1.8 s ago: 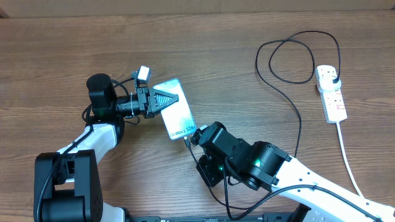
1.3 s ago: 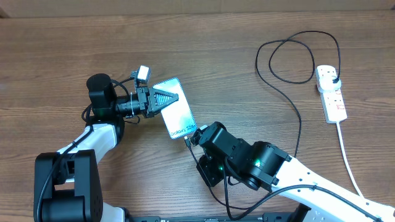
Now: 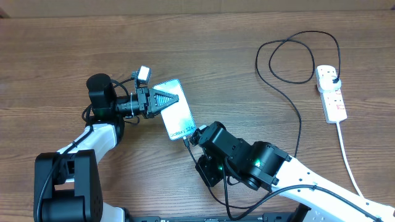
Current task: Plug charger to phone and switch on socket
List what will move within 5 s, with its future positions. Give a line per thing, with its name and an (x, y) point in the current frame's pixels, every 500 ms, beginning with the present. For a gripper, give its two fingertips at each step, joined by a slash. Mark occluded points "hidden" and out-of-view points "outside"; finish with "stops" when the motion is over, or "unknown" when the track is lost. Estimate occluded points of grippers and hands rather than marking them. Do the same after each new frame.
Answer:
Galaxy smartphone: (175, 109) (175, 110) (175, 110) (174, 110) (174, 110) (174, 110) (174, 110) (173, 109) (175, 107) (197, 102) (217, 100)
black charger cable plug: (186, 142) (186, 142) (186, 142) (186, 142) (185, 142) (185, 141) (185, 141) (184, 140) (187, 137) (209, 133) (226, 130)
robot's left gripper: (178, 99)/(178, 99) (178, 99)/(178, 99) (178, 99)/(178, 99) (178, 99)/(178, 99) (178, 100)/(178, 99) (178, 100)/(178, 99) (178, 99)/(178, 99) (177, 99)/(177, 99) (176, 95)/(176, 95) (197, 93)/(197, 93) (223, 72)/(223, 72)
robot's right gripper: (199, 167)/(199, 167) (199, 168)/(199, 168) (199, 167)/(199, 167) (198, 166)/(198, 166) (196, 162)/(196, 161) (186, 161)/(194, 155) (185, 151)/(185, 151) (182, 149)/(182, 149) (178, 148)/(185, 143) (186, 159)/(212, 137) (231, 163)/(258, 139)

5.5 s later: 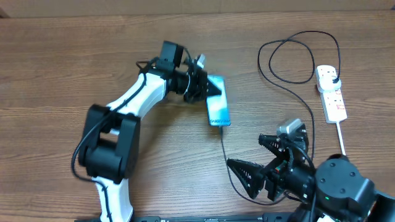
Galaxy smartphone: (217, 101) (205, 116) (199, 117) (198, 116) (198, 116) (198, 115) (199, 116) (204, 117) stops
black charger cable plug: (221, 129) (204, 143) (199, 143) (200, 142) (200, 142) (200, 141) (201, 142) stops
robot's left gripper: (220, 92)/(220, 92) (209, 108)/(209, 108) (203, 110)/(204, 109) (201, 111)/(210, 108) (197, 108)/(215, 101) (192, 109)/(213, 102) (195, 110)/(215, 107) (194, 110)/(216, 106) (194, 110)/(216, 106) (190, 108)/(213, 105) (167, 100)/(194, 98)
robot's right gripper: (230, 160)/(258, 138) (211, 152)/(241, 135) (209, 150)/(240, 137) (209, 150)/(240, 137) (209, 150)/(239, 137) (206, 149)/(237, 137) (206, 149)/(237, 137) (206, 149)/(237, 137) (203, 146)/(232, 135) (187, 146)/(216, 134) (219, 137)/(219, 137)

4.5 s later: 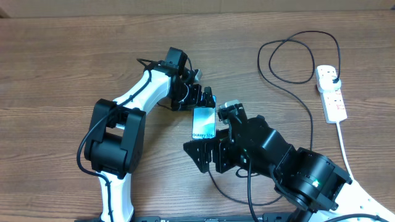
robot's left gripper: (190, 108)/(213, 105) (167, 100)/(194, 98) (143, 99)/(180, 103) (102, 127)/(145, 123) (96, 133)/(140, 128) (96, 133)/(140, 128) (81, 136)/(125, 126) (51, 159)/(95, 141) (49, 161)/(93, 143) (49, 161)/(93, 143) (27, 188)/(68, 164)
robot's right gripper: (187, 146)/(216, 134) (219, 137)/(219, 137) (293, 111)/(293, 111) (339, 101)/(339, 101) (339, 90)/(339, 90) (355, 92)/(355, 92) (345, 94)/(345, 94) (341, 94)/(341, 94) (341, 92)/(341, 92) (336, 93)/(336, 93) (357, 82)/(357, 82)

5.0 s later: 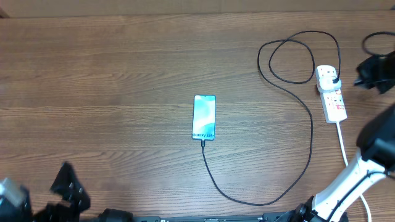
robot's left gripper: (27, 188)/(68, 164) outside/(47, 206) outside outside outside outside/(44, 220) (71, 143)/(98, 129) (98, 129)/(127, 123) (103, 133)/(131, 127) stops
robot's right gripper: (357, 82)/(357, 82) outside outside outside outside outside outside outside outside outside outside

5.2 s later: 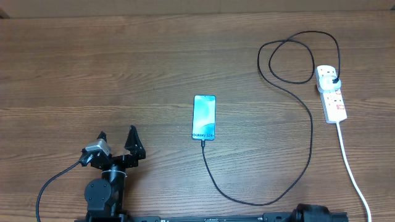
robot's right gripper: outside outside outside outside outside outside (309, 139)/(356, 127) (283, 126)/(319, 118) (277, 125)/(310, 118) (274, 127)/(306, 120) (274, 127)/(306, 120)

